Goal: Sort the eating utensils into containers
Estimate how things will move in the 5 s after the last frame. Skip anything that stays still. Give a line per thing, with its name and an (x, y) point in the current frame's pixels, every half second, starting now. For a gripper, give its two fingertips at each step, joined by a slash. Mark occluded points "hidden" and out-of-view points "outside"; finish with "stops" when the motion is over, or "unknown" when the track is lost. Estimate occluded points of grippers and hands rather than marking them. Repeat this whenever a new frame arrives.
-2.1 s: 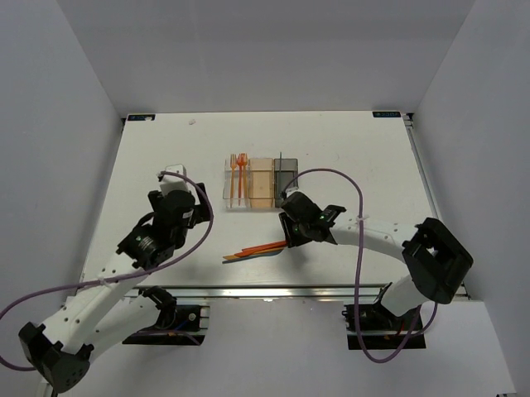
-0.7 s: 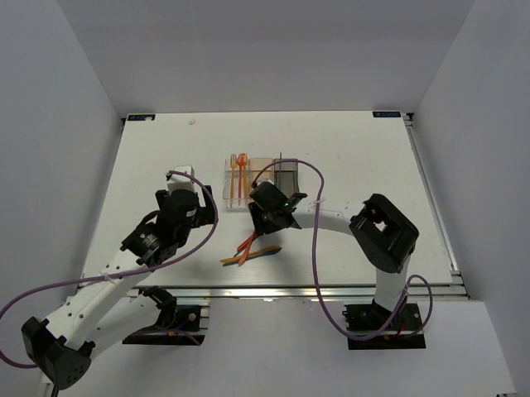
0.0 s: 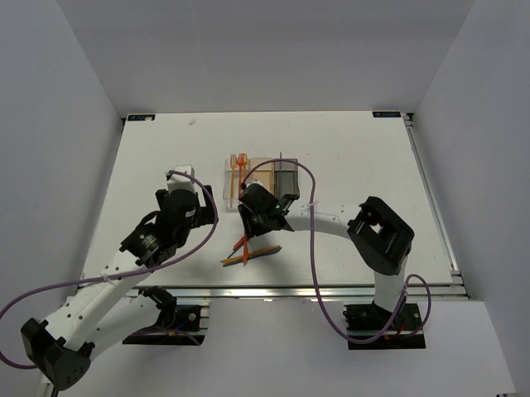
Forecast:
red plastic knife: (246, 241) (246, 240) (246, 239) (242, 237) (243, 215) (260, 165) (264, 169) (259, 174) (255, 177) stops
robot's left gripper: (184, 206)/(212, 204) (153, 205)/(182, 195) (156, 205)/(185, 195) (155, 205)/(184, 195) (155, 205)/(183, 195) (154, 205)/(183, 195) (155, 205)/(184, 195) (155, 205)/(184, 195) (155, 205)/(184, 195) (155, 205)/(184, 195) (189, 205)/(218, 205)
robot's right gripper: (246, 233)/(257, 229) (239, 228)/(247, 226) (245, 229)/(247, 228) (242, 231)/(243, 231) (231, 227)/(232, 226) (259, 149)/(260, 149) (264, 159)/(264, 159) (258, 168)/(259, 168) (253, 174)/(259, 175) (245, 165)/(263, 165) (264, 196)/(288, 194)

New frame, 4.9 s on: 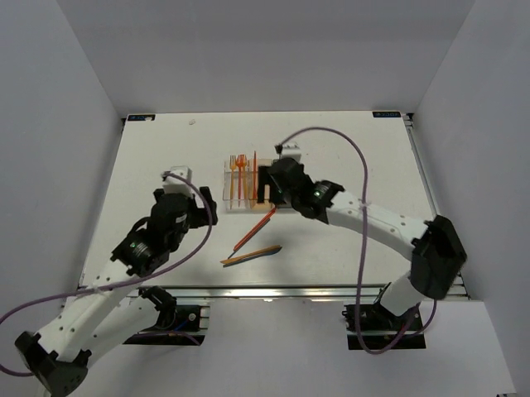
blue plastic knife: (253, 257) (253, 257) (253, 257) (253, 258) (253, 259) (258, 263) (269, 267) (267, 246) hidden (260, 164) (263, 173)
robot's left gripper: (186, 204)/(214, 203) (244, 237)/(263, 252) (245, 256)/(257, 268) (244, 256)/(254, 266) (248, 260)/(254, 266) (255, 266)/(256, 267) (266, 270)/(267, 271) (266, 237)/(267, 238) (257, 156)/(258, 156) (260, 153)/(260, 153) (259, 175)/(259, 175)
robot's right gripper: (258, 190)/(283, 188) (313, 211)/(331, 211) (313, 220)/(332, 219) (309, 225)/(327, 223) (309, 223)/(327, 221) (310, 222)/(328, 220) (317, 216)/(336, 215) (326, 210)/(346, 210) (328, 198)/(353, 199) (328, 201)/(354, 202) (328, 205)/(354, 205)

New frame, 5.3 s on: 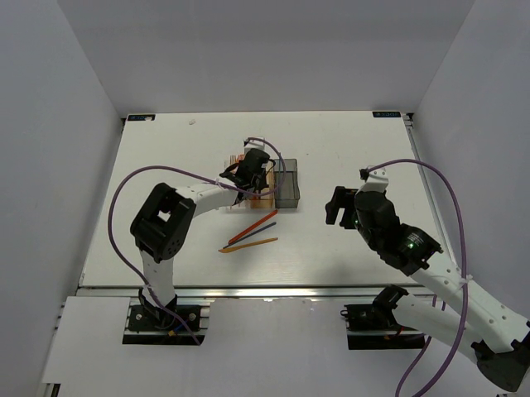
orange plastic knife: (248, 245) (248, 245) (248, 245) (248, 245) (248, 245) (248, 245) (249, 246) (253, 252) (264, 249) hidden (262, 162)
robot's left gripper: (259, 178)/(260, 178) (258, 180)/(263, 180) (257, 174)/(263, 174) (240, 170)/(266, 179) (247, 225)/(256, 233) (249, 239)/(256, 246) (250, 244)/(256, 250) (259, 252)/(259, 252) (266, 256)/(266, 256) (263, 192)/(263, 192) (260, 148)/(260, 148)

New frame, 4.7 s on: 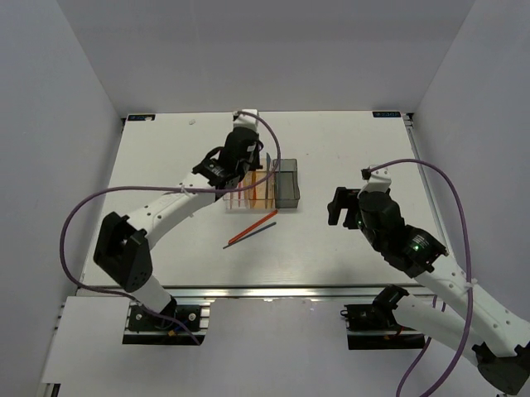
orange plastic knife: hidden (262, 162) (262, 174) stops
blue chopstick: (249, 236) (249, 236) (249, 236) (249, 236) (249, 236) (249, 236) (249, 236) (250, 236) (253, 239) (262, 253) (275, 228)
robot's left gripper: (255, 154)/(255, 154) (261, 154)/(261, 154) (262, 167)/(262, 167) (259, 170)/(263, 170) (253, 166)/(265, 166) (238, 193)/(254, 201) (246, 232)/(256, 241) (257, 230)/(265, 237) (263, 233)/(267, 237) (273, 245)/(273, 245) (286, 215)/(286, 215)

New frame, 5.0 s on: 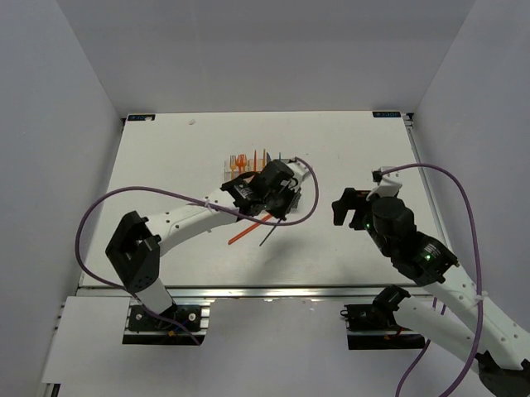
blue chopstick: (277, 225) hidden (287, 164) (285, 180) stops
robot's left gripper: (288, 209)/(288, 209) (294, 139)/(294, 139) (287, 150)/(287, 150) (284, 170)/(284, 170) (284, 171)/(284, 171) (283, 168)/(289, 168) (263, 160)/(285, 164) (244, 218)/(254, 222) (247, 228)/(257, 233) (250, 226)/(260, 231) (251, 231)/(260, 236)
robot's right gripper: (335, 202)/(363, 202) (342, 194)/(371, 196) (341, 195)/(370, 196) (339, 196)/(369, 197) (339, 197)/(368, 197) (339, 197)/(368, 197) (336, 198)/(365, 198) (324, 203)/(351, 200) stops

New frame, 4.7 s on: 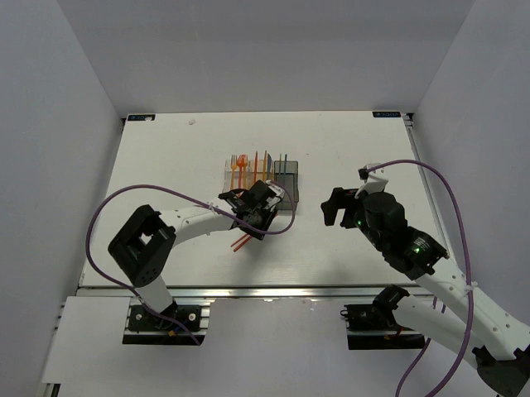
red chopstick: (256, 232) (256, 232) (258, 236) (267, 246) (277, 243) (285, 189) (290, 159) (292, 168) (293, 176) (294, 181) (294, 181)
robot's left gripper: (253, 230)/(262, 235) (251, 233)/(259, 238) (252, 237)/(259, 241) (264, 248)/(264, 248) (273, 248)/(273, 248) (289, 204)/(289, 204) (291, 152)/(291, 152) (290, 172)/(290, 172) (289, 175)/(293, 175) (285, 166)/(296, 166) (242, 197)/(265, 208)
robot's right gripper: (323, 204)/(350, 201) (323, 203)/(351, 201) (324, 203)/(351, 201) (325, 203)/(352, 200) (328, 201)/(355, 199) (341, 192)/(370, 193) stops

